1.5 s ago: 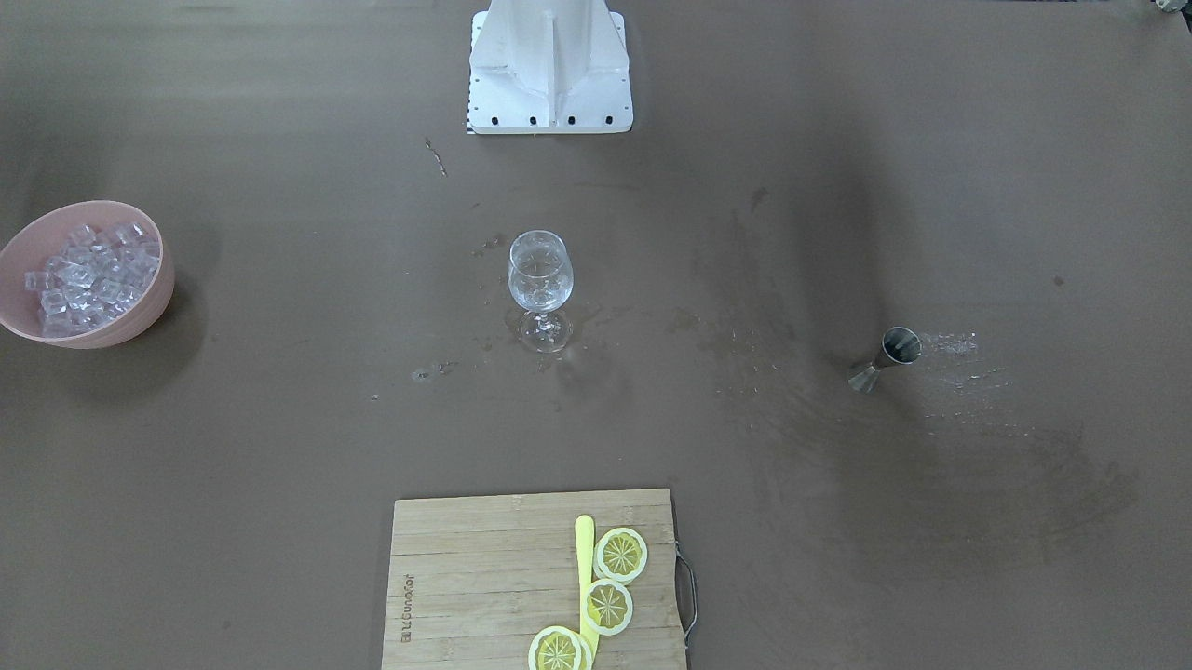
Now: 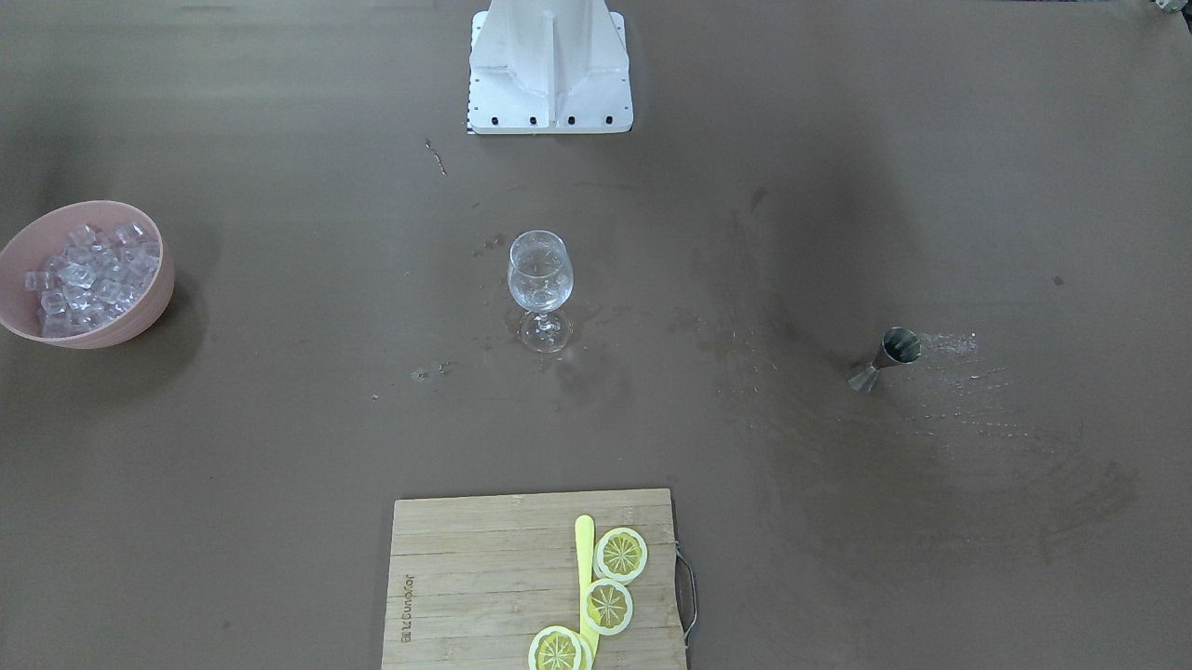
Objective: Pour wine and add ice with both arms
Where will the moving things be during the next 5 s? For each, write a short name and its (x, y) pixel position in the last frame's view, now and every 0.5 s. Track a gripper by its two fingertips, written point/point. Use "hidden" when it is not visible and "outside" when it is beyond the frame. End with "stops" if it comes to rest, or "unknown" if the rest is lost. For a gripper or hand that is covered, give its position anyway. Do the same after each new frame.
robot's left gripper: outside outside outside outside/(1114, 285) (1095, 313)/(1019, 281) (1034, 296)/(960, 270) (1001, 294)/(927, 277) (956, 305)/(884, 297) (935, 330)/(865, 325) (926, 349)/(858, 346) (917, 362)/(851, 359)

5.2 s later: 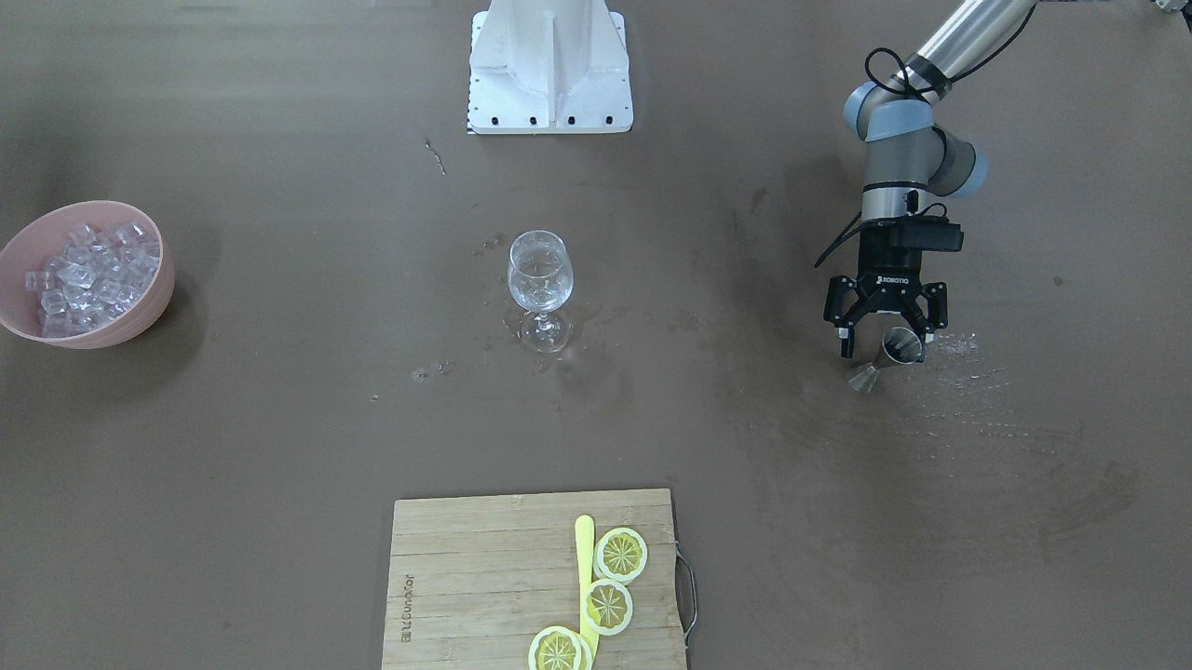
robot's left gripper: (915, 363)/(851, 360) (908, 365)/(849, 361) (900, 369)/(855, 366) (893, 373)/(849, 370) (892, 375)/(849, 372) (891, 374)/(856, 371) (890, 373)/(855, 370) (888, 374)/(853, 370) (889, 375)/(854, 372) (895, 377)/(860, 373) (889, 377)/(871, 376)

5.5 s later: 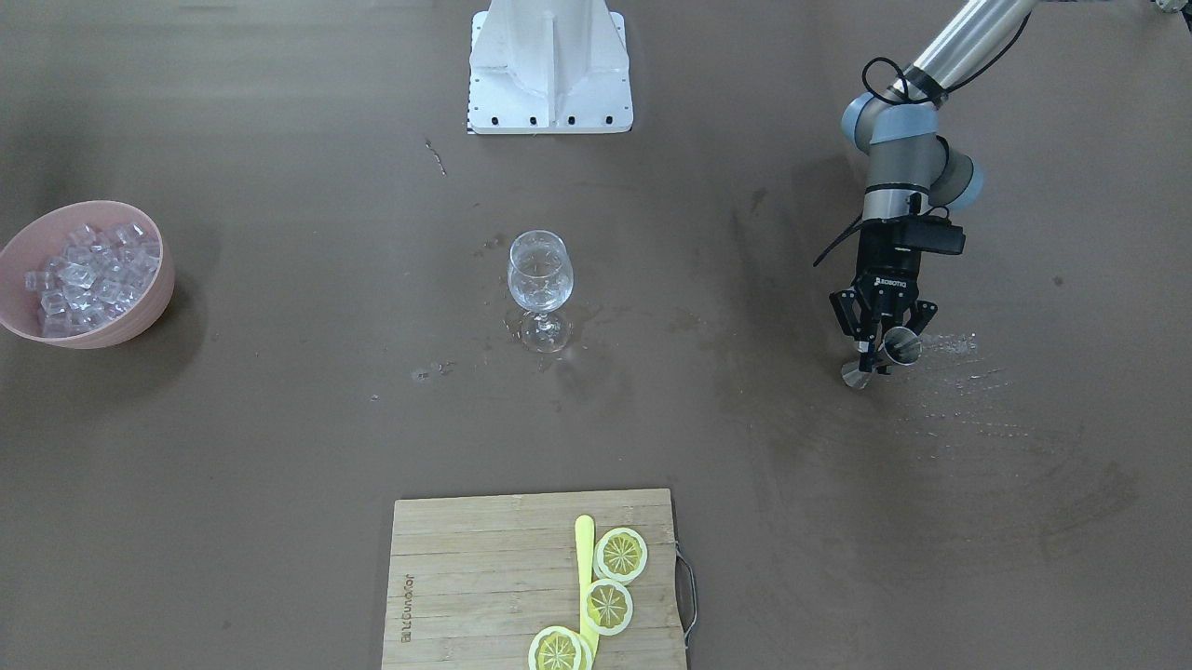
steel double jigger: (883, 357) (832, 333) (780, 308) (729, 283) (687, 248) (650, 236) (614, 227) (605, 225) (598, 223) (594, 229) (596, 237)
robot's left gripper: (883, 375)/(868, 374) (865, 365)/(850, 362) (808, 349)/(792, 344) (725, 309)/(712, 300) (680, 273)/(670, 262) (658, 254)/(650, 242) (619, 259)/(611, 247) (607, 263)/(600, 251) (603, 251)/(595, 239) (600, 255)/(593, 243) (602, 263)/(595, 252)

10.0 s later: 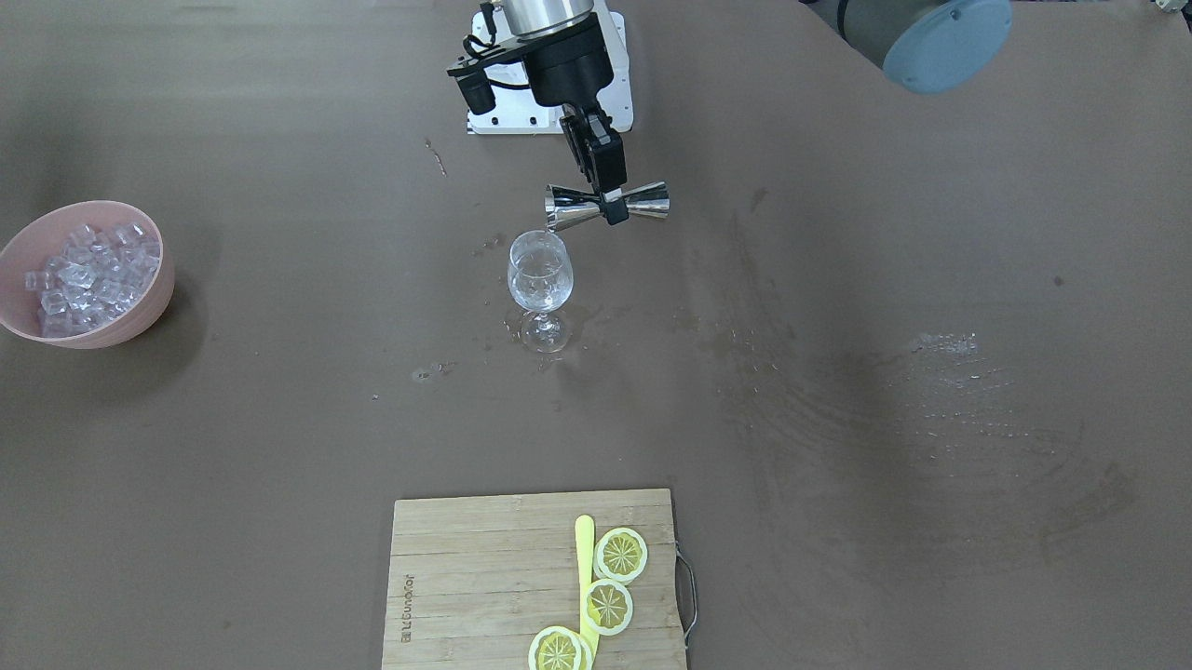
steel double jigger: (605, 205) (602, 200) (595, 190) (583, 170) (602, 172) (664, 204) (727, 236) (787, 262) (845, 280) (903, 298) (943, 315)
robot's left gripper: (620, 224)/(615, 218) (621, 213)/(616, 208) (613, 213)/(609, 208) (597, 200)/(592, 195) (600, 186)/(592, 179) (665, 236)/(655, 226) (746, 268)/(732, 257) (793, 283)/(779, 272) (844, 299)/(831, 288) (897, 316)/(883, 305) (939, 339)/(924, 330)

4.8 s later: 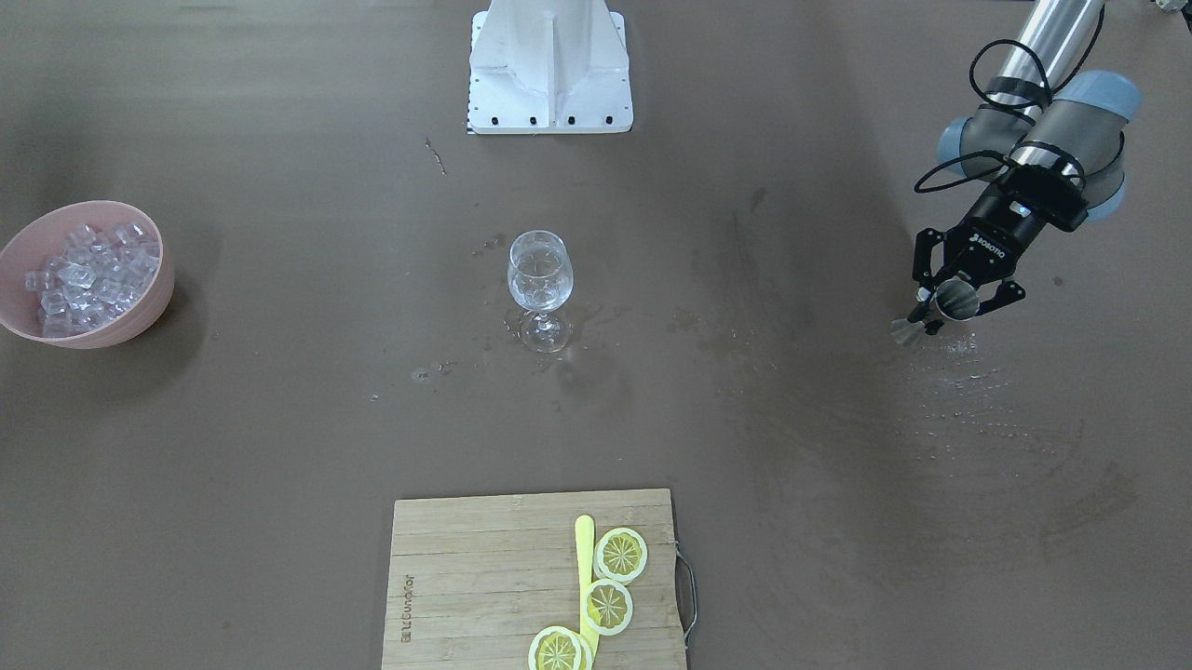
steel double jigger: (939, 309) (950, 324) (962, 339) (968, 348) (956, 342) (945, 336) (938, 342) stops
robot's left gripper: (927, 333)/(912, 323) (947, 350)/(932, 342) (955, 366)/(940, 360) (960, 368)/(945, 363) (939, 358)/(924, 354) (937, 354)/(922, 350) (942, 356)/(922, 350) (953, 355)/(911, 344) (971, 350)/(903, 331) (983, 327)/(916, 307) (984, 286)/(923, 260)

